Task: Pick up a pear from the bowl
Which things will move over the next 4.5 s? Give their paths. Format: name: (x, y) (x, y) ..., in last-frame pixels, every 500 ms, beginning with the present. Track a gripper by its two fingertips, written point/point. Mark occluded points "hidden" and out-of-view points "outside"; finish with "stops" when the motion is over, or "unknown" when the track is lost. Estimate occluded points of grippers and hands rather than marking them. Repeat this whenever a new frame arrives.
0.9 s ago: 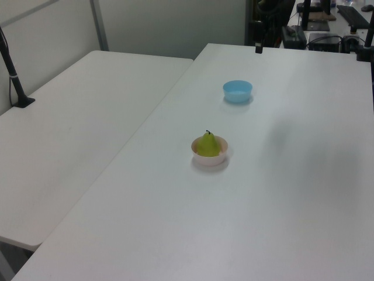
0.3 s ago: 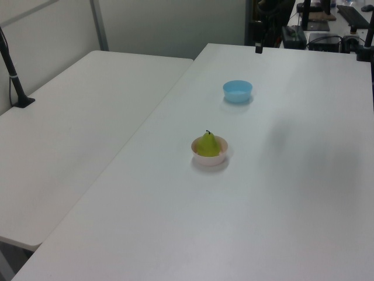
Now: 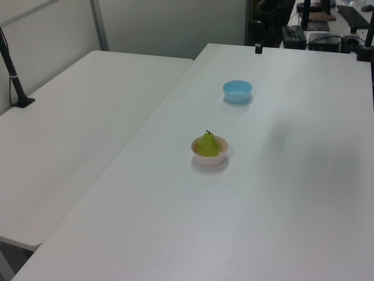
green pear: (208, 145) (208, 145) (208, 145) (208, 145) (208, 145) (206, 138) (205, 119) (218, 102) (223, 102) (221, 117)
gripper: (268, 45)/(259, 55) (252, 64)/(245, 76) (225, 105)/(218, 119) (218, 131)/(212, 146) (212, 139)/(208, 150) (211, 138)/(207, 149) (211, 103)/(206, 113) (226, 76)/(221, 84) (227, 100)/(222, 109) (225, 103)/(218, 114)

